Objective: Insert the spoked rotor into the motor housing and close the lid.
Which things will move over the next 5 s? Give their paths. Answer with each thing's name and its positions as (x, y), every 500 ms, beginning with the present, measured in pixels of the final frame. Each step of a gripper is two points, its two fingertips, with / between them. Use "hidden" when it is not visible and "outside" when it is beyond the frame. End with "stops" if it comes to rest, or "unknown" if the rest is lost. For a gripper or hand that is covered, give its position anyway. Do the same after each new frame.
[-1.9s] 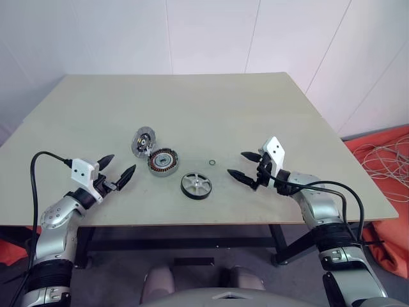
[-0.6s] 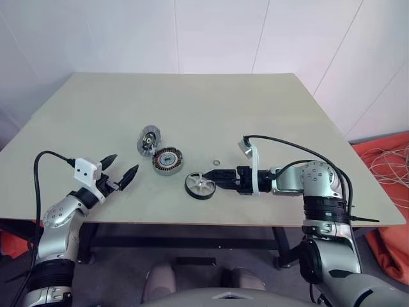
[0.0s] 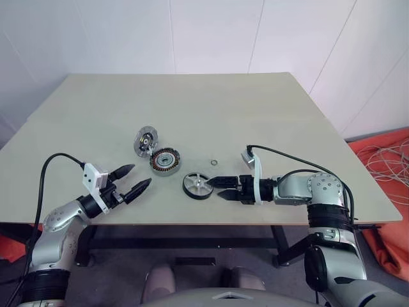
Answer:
spoked rotor: (198, 186) (197, 184) (196, 181) (232, 152) (246, 147) (249, 149) (249, 150) hidden hidden hidden hidden
round gray motor lid: (146, 141) (146, 141) (146, 141) (145, 141) (146, 141) (146, 141) (147, 141) (146, 141) (144, 142) (145, 141) (156, 136)
right gripper: (206, 182)/(217, 194) (203, 182)/(209, 188) (199, 181)/(201, 183) (235, 152)/(236, 155) (245, 140)/(241, 152) (242, 151)/(246, 168) (236, 151)/(223, 165) (198, 156)/(190, 175) (178, 158)/(174, 177) (167, 155)/(165, 175) (169, 151)/(171, 174)

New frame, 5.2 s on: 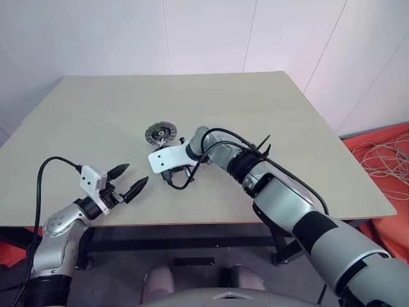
motor housing with copper coils: hidden (186, 167) (183, 174) stops
round gray motor lid: (161, 134) (179, 140) (176, 146) (178, 147) stops
small metal washer: (209, 162) hidden hidden hidden hidden hidden (212, 162) (212, 162) (204, 163) (189, 165) (183, 170)
right gripper: (169, 150)/(174, 173) (181, 156)/(194, 179) (178, 162)/(192, 186) (181, 160)/(186, 184) (196, 152)/(190, 174) (214, 147)/(202, 163) (218, 151)/(205, 166) (214, 156)/(207, 167) (204, 161)/(202, 165) (190, 162)/(188, 167) (184, 167)/(182, 171)

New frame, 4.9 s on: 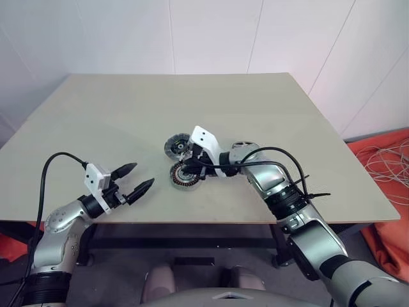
right gripper: (183, 166)/(181, 170) (184, 170)/(183, 173) (184, 170)/(183, 173) (184, 170)/(183, 173) (184, 170)/(183, 173) (185, 168)/(182, 176) (185, 161)/(177, 180) (183, 152)/(177, 164) (181, 163)/(181, 166) (183, 170)/(183, 173) (184, 171)/(184, 174)

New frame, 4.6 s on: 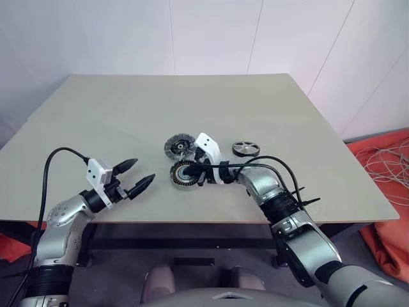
right gripper: (183, 170)/(183, 173) (184, 171)/(184, 174) (183, 168)/(183, 170) (176, 155)/(176, 157) (181, 169)/(181, 172) (180, 157)/(180, 159) (183, 163)/(183, 165) (183, 170)/(183, 172) (204, 152)/(206, 156) (246, 139)/(253, 150) (260, 146)/(267, 159)

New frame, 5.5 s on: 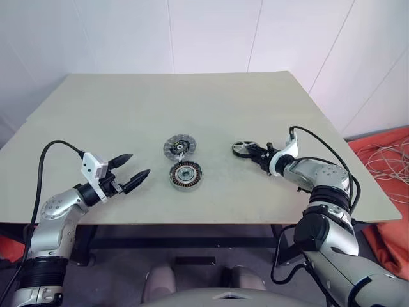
spoked rotor: (245, 150) (233, 143) (191, 159) (184, 171) (179, 165) (182, 167) (184, 169) (186, 171) (199, 172) (217, 175) (218, 175)
right gripper: (245, 146)/(247, 153) (234, 141)/(235, 144) (193, 157)/(194, 160) (186, 167)/(188, 171) (181, 162)/(182, 165) (182, 164)/(184, 167) (183, 161)/(188, 170) (186, 154)/(195, 172) (201, 151)/(212, 164) (212, 154)/(224, 163) (209, 158)/(220, 165)

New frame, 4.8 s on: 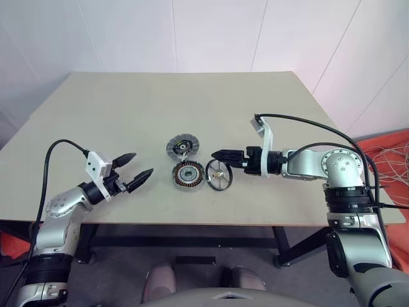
spoked rotor: (219, 175) (217, 177) (212, 174) (236, 151) (224, 160) (219, 164) (221, 163) (223, 162) (220, 161) (218, 160) (216, 158)
right gripper: (212, 155)/(222, 162) (204, 164)/(215, 169) (209, 169)/(212, 171) (231, 151)/(230, 154) (228, 165)/(226, 169) (224, 158)/(231, 163) (217, 156)/(226, 172) (227, 153)/(234, 169) (225, 157)/(230, 167) (222, 160)/(225, 166) (221, 161)/(223, 165)

